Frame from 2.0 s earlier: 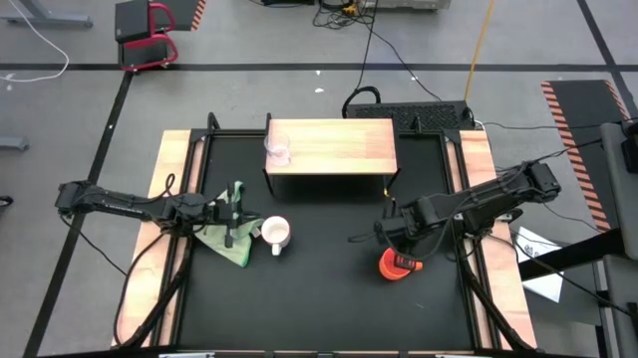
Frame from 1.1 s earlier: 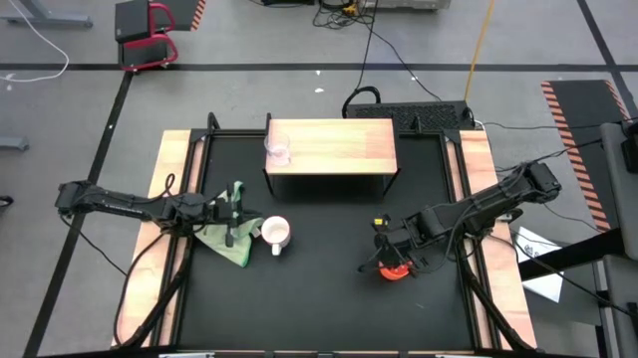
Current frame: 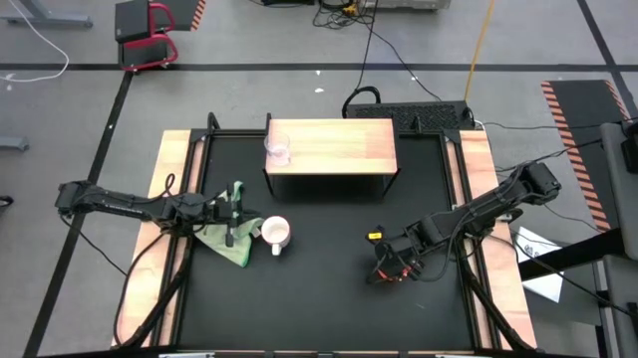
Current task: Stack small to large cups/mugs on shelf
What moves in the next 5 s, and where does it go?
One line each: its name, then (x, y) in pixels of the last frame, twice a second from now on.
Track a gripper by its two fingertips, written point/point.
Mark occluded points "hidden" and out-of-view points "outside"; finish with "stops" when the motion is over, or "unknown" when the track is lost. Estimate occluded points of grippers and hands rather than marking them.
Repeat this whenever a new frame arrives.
orange mug: (394, 264) (388, 266) (371, 261) (364, 250) (362, 232) (354, 202) (341, 189) (339, 180) (344, 170) (352, 159) (357, 154)
right gripper: (396, 265)/(393, 258) (391, 263)/(389, 258) (378, 255)/(377, 250) (372, 243)/(372, 238) (369, 224)/(369, 219) (361, 194)/(361, 189) (347, 181)/(348, 176) (345, 172)/(347, 167) (350, 161)/(352, 157) (358, 151)/(360, 146) (363, 145)/(365, 140)

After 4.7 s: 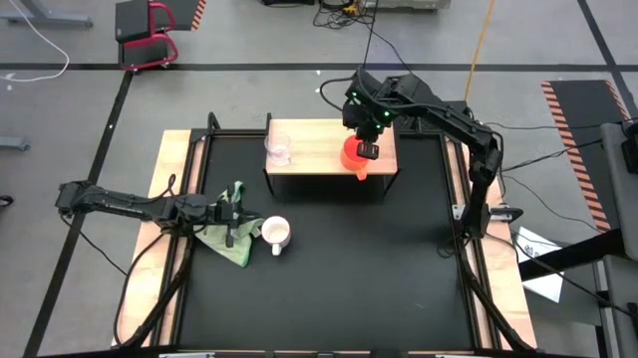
right gripper: (361, 146)/(363, 141) (364, 144)/(366, 139) (367, 142)/(369, 137) (367, 142)/(369, 137) (366, 144)/(368, 139) (364, 143)/(367, 138) (364, 139)/(368, 131) (365, 133)/(370, 123) (374, 140)/(378, 133) (387, 161)/(388, 159) (392, 185)/(393, 182)

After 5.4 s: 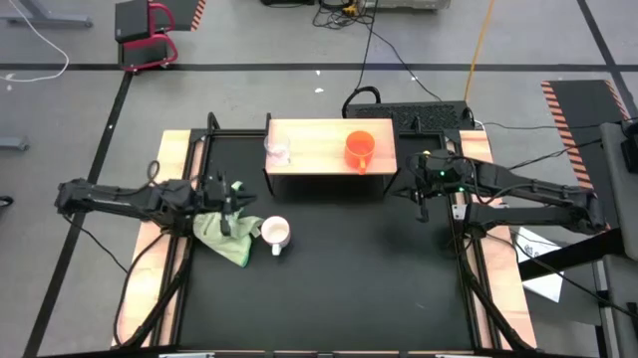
left gripper: (258, 199)/(258, 196) (271, 177)/(271, 174) (290, 165)/(290, 162) (312, 151)/(312, 148) (331, 143)/(331, 140) (346, 139)/(346, 136) (357, 138)/(357, 135) (356, 140)/(357, 137) (349, 153)/(354, 143) stops

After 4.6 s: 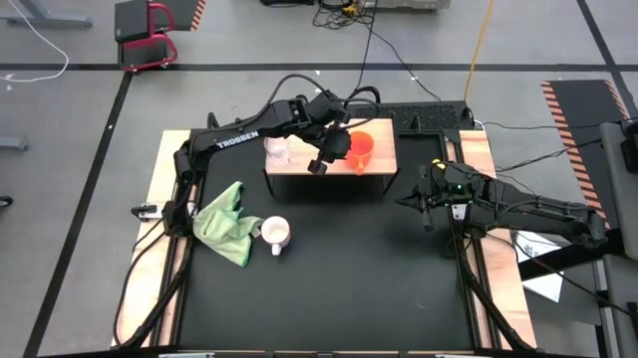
orange mug: (359, 151) (358, 148) (356, 146) (355, 146) (347, 145) (339, 144) (333, 141) (326, 140) stops
left gripper: (346, 160)/(352, 147) (347, 155)/(351, 146) (348, 150)/(351, 144) (347, 149)/(350, 144) (339, 146)/(342, 141) (332, 145)/(335, 141) (327, 143)/(330, 139) (320, 140)/(323, 136) (316, 141)/(321, 136) (313, 144)/(320, 137) (301, 153)/(306, 148)

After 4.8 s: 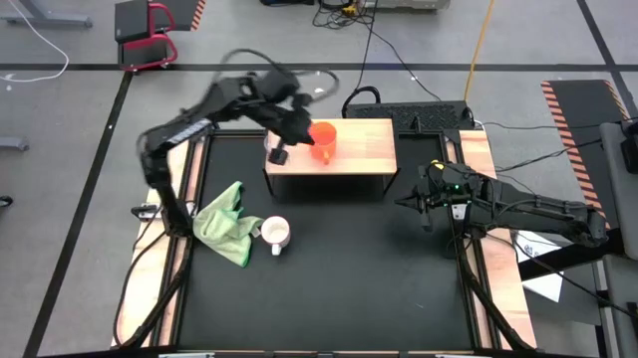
left gripper: (309, 146)/(315, 140) (290, 164)/(293, 160) (271, 182)/(272, 179) (273, 197)/(273, 195) (270, 205)/(270, 202) (267, 212)/(267, 209) (267, 213)/(267, 210) (266, 215)/(266, 212) (268, 214)/(268, 211) (275, 226)/(276, 223) (269, 228)/(282, 221)

